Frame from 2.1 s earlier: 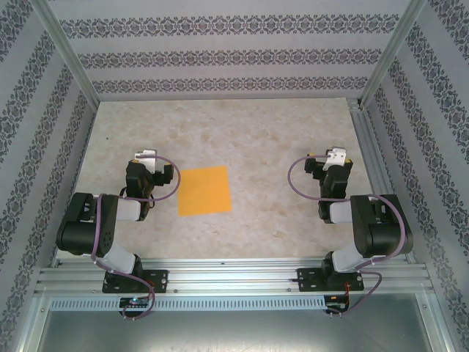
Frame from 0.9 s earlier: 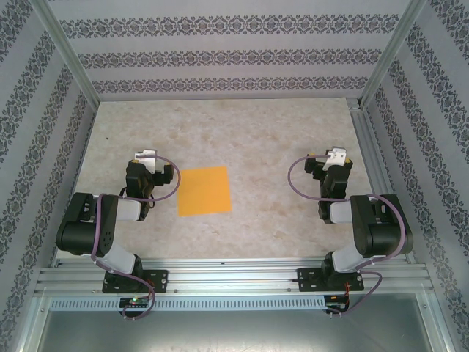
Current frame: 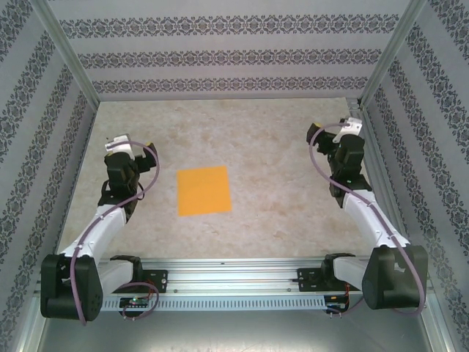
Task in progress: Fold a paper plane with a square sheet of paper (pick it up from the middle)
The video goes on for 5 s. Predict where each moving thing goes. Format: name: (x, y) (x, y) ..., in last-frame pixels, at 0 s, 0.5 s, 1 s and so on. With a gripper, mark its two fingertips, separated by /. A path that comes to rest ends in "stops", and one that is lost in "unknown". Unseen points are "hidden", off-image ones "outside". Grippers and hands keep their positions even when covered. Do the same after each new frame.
orange square sheet of paper: (204, 191) (204, 191) (204, 191) (225, 189) (243, 188) stops
robot's left gripper: (121, 152)/(148, 146) (143, 169)/(164, 159) (132, 176)/(155, 163) (135, 176)/(158, 165) (141, 175)/(163, 164) (143, 173)/(165, 162) (143, 171)/(166, 161) (145, 171)/(167, 160) (143, 168)/(166, 158) (152, 169)/(173, 160) (188, 182)/(206, 176)
robot's right gripper: (315, 126)/(340, 133) (229, 152)/(249, 155) (191, 179)/(209, 179) (200, 188)/(219, 188) (234, 184)/(254, 182) (234, 180)/(258, 185) (232, 185)/(254, 190) (233, 189)/(252, 188) (236, 188)/(258, 183) (230, 187)/(253, 186) (229, 186)/(253, 186)

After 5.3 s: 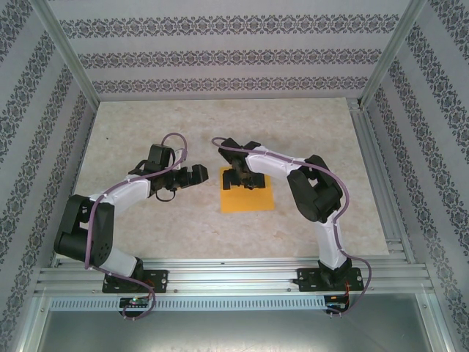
orange square sheet of paper: (246, 188) (246, 187) (245, 187) (243, 184) (233, 178) (239, 181) (245, 184) (249, 185) stops
robot's left gripper: (189, 183)/(207, 176) (189, 181)/(207, 175) (189, 179)/(208, 173) (188, 180)/(207, 173) (188, 178)/(207, 172) (195, 173)/(214, 167) (207, 176)/(226, 171) (214, 178)/(232, 173) (215, 178)/(233, 172) (217, 176)/(233, 171) (220, 176)/(235, 171)
robot's right gripper: (231, 187)/(255, 187) (234, 188)/(255, 188) (236, 188)/(254, 188) (237, 184)/(250, 184) (229, 175)/(240, 178) (242, 181)/(254, 187) (248, 183)/(264, 189) (256, 184)/(273, 189) stops

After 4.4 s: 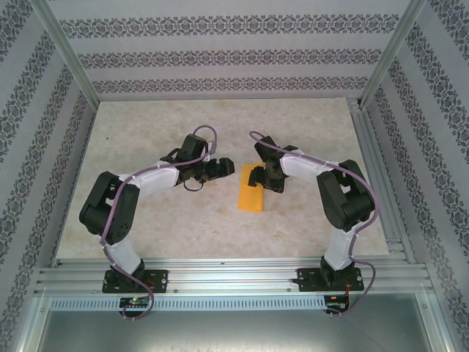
robot's left gripper: (217, 176)/(233, 171) (220, 176)/(235, 171) (221, 177)/(235, 172) (221, 176)/(236, 172) (225, 175)/(239, 170) (225, 174)/(239, 170) (226, 174)/(240, 170) (230, 175)/(237, 173) (241, 181)/(242, 181) (245, 185)/(245, 185) (245, 186)/(246, 186)

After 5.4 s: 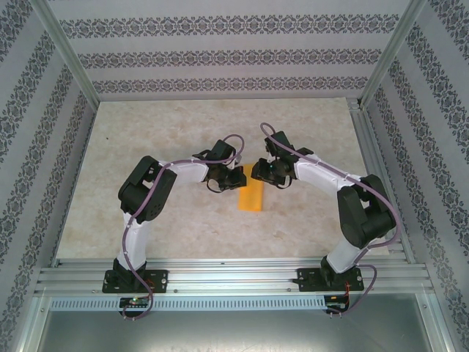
robot's right gripper: (254, 176)/(262, 179) (254, 184)/(257, 185) (255, 187)/(259, 189) (255, 188)/(259, 190) (255, 195)/(260, 198) (254, 195)/(259, 197) (255, 201)/(260, 203) (252, 208)/(257, 210) (253, 206)/(258, 209) (255, 209)/(260, 212) (257, 199)/(262, 202)

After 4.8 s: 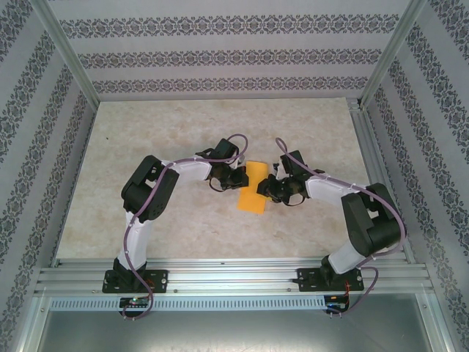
robot's right gripper: (256, 194)/(261, 196) (258, 197)/(262, 200) (258, 191)/(262, 194) (257, 181)/(261, 184) (259, 183)/(263, 186) (258, 173)/(262, 176) (260, 177)/(264, 180) (259, 174)/(263, 177) (261, 166)/(265, 170) (262, 168)/(267, 171) (264, 164)/(269, 167)

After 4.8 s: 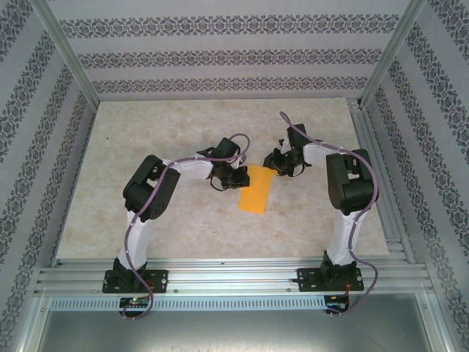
robot's right gripper: (264, 167)/(268, 170) (264, 163)/(268, 166) (265, 164)/(269, 167) (266, 166)/(270, 169) (266, 163)/(270, 166) (263, 174)/(268, 177) (259, 186)/(263, 189) (255, 195)/(259, 198) (254, 199)/(259, 203) (252, 207)/(256, 211) (253, 209)/(258, 212)

